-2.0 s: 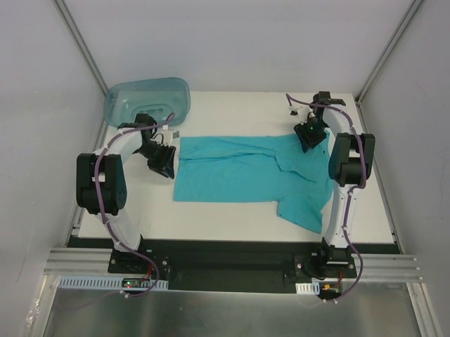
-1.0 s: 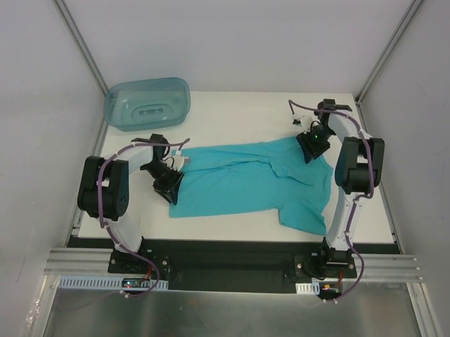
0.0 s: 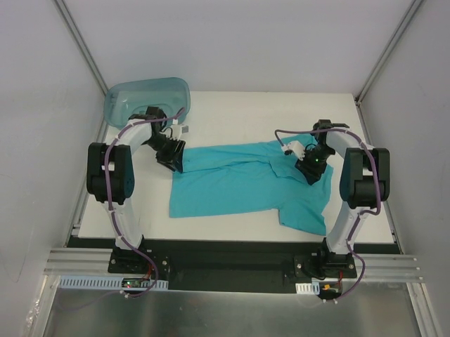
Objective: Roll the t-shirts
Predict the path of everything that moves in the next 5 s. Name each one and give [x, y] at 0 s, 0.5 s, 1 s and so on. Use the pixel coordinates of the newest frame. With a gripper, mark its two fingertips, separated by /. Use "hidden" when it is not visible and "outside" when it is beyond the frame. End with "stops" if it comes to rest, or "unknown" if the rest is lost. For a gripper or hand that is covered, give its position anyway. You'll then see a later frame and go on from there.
robot's right gripper: [310, 184]/[312, 177] [311, 184]/[313, 178] [312, 186]/[314, 181] [315, 182]/[316, 181] [314, 188]/[315, 182] [308, 186]/[310, 181] [310, 186]/[311, 183] [312, 183]/[312, 182] [316, 191]/[317, 188] [290, 182]/[292, 175] [279, 184]/[280, 179]

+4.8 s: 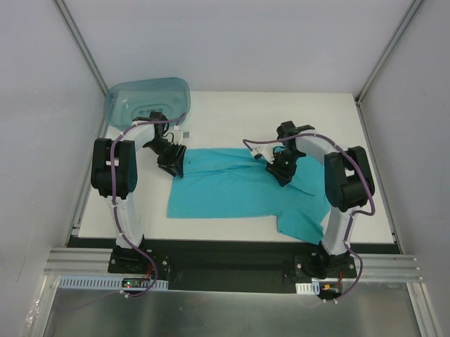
robot's left gripper: [176, 175]/[183, 177] [176, 175]/[182, 177] [176, 175]/[182, 177] [171, 162]/[179, 164] [170, 168]/[178, 170] [174, 179]/[174, 179] [165, 182]/[172, 184] [172, 155]/[177, 156] [176, 159]/[177, 159] [177, 151]/[178, 151] [171, 151]/[175, 153]
robot's right gripper: [281, 185]/[282, 180] [278, 182]/[278, 181] [273, 185]/[275, 181] [297, 162]/[302, 159] [303, 168]/[308, 165] [307, 169]/[312, 166] [311, 170]/[315, 166] [311, 159]/[315, 156] [310, 162]/[314, 158] [312, 165]/[316, 161] [313, 167]/[317, 163]

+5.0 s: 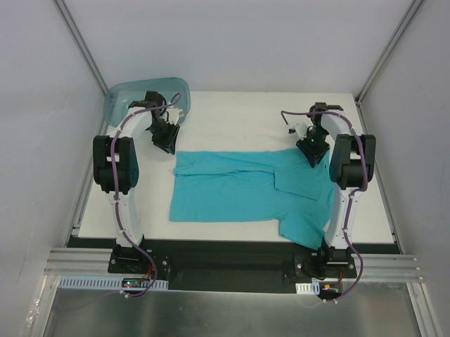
turquoise t-shirt: [259, 191] [261, 189] [263, 185] [259, 177] [257, 174] stops
robot's left gripper: [170, 152]/[174, 153] [186, 160]/[188, 161] [184, 168]/[185, 169] [179, 148]/[183, 151] [178, 140]/[187, 145] [172, 161]/[182, 165] [166, 160]/[176, 164] [165, 162]/[175, 166] [162, 161]/[172, 165] [155, 179]/[168, 180] [163, 188]/[172, 187]
robot's right gripper: [313, 167]/[318, 163] [314, 166]/[318, 162] [310, 155]/[314, 151] [308, 151]/[313, 146] [319, 197]/[320, 185] [320, 228]/[316, 218] [321, 230]/[317, 220] [321, 230]/[317, 219] [321, 237]/[318, 226] [313, 223]/[313, 223] [303, 226]/[303, 226]

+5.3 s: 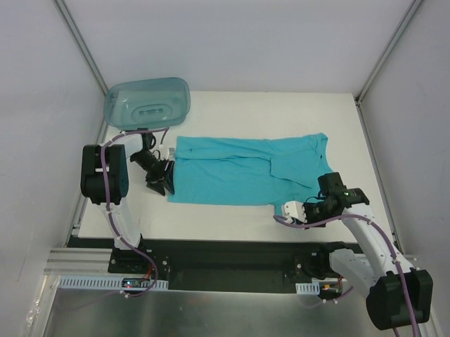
turquoise t-shirt: [256, 175] [255, 174] [256, 173] [257, 167] [257, 160] [256, 158] [255, 157] [255, 157] [255, 157] [257, 162] [256, 170]
robot's left gripper: [165, 194]/[173, 193] [167, 199]/[173, 199] [173, 197]/[173, 197] [177, 175]/[178, 175] [176, 163]/[176, 163] [174, 159]/[175, 159] [171, 155]/[176, 156] [163, 152]/[170, 153] [182, 158]/[184, 158] [180, 167]/[181, 167] [174, 179]/[179, 180]
robot's right gripper: [301, 222]/[301, 222] [299, 215]/[299, 215] [306, 206]/[306, 206] [324, 170]/[324, 170] [329, 149]/[329, 149] [325, 136]/[325, 136] [323, 135]/[323, 134] [321, 146]/[333, 138] [320, 174]/[330, 168] [330, 180]/[333, 178] [328, 179]/[336, 174]

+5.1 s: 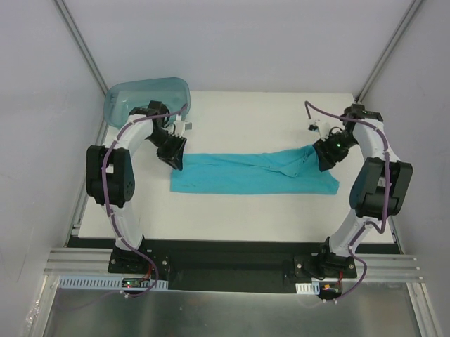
turquoise t-shirt: [256, 172] [256, 172] [256, 172] [256, 171] [256, 171] [256, 170] [255, 167] [252, 163] stops
robot's left gripper: [177, 168]/[181, 170] [180, 152]/[185, 154] [181, 155]/[186, 156] [182, 154]/[186, 155] [182, 156]/[186, 158] [183, 166]/[184, 166] [191, 168]/[194, 169] [192, 160]/[196, 162] stops
robot's right gripper: [321, 170]/[327, 164] [295, 176]/[300, 169] [294, 173]/[297, 168] [287, 155]/[287, 154] [283, 144]/[289, 136] [303, 150]/[308, 145] [296, 146]/[301, 141] [279, 133]/[285, 128] [267, 142]/[272, 138] [268, 148]/[271, 146] [266, 144]/[266, 143]

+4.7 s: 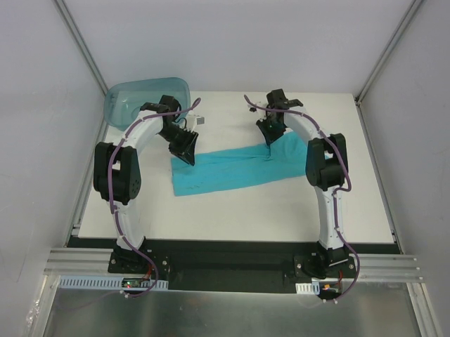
turquoise t-shirt: [252, 163] [252, 163] [252, 162] [251, 163] [248, 164] [246, 167] [242, 169] [241, 169] [241, 167] [243, 165] [246, 164]
robot's left gripper: [190, 163]/[194, 164] [191, 161]/[195, 162] [188, 167]/[192, 169] [189, 180]/[192, 184] [192, 189]/[194, 193] [200, 200]/[201, 206] [199, 202]/[199, 203] [218, 213]/[218, 214] [242, 210]/[242, 214] [248, 210]/[248, 213] [258, 207]/[258, 212]
robot's right gripper: [268, 144]/[269, 143] [265, 143]/[265, 143] [260, 145]/[266, 141] [288, 137]/[290, 135] [288, 148]/[289, 148] [279, 130]/[279, 129] [295, 145]/[296, 145] [270, 128]/[270, 127] [268, 118]/[268, 118] [268, 124]/[268, 124] [261, 116]/[261, 116]

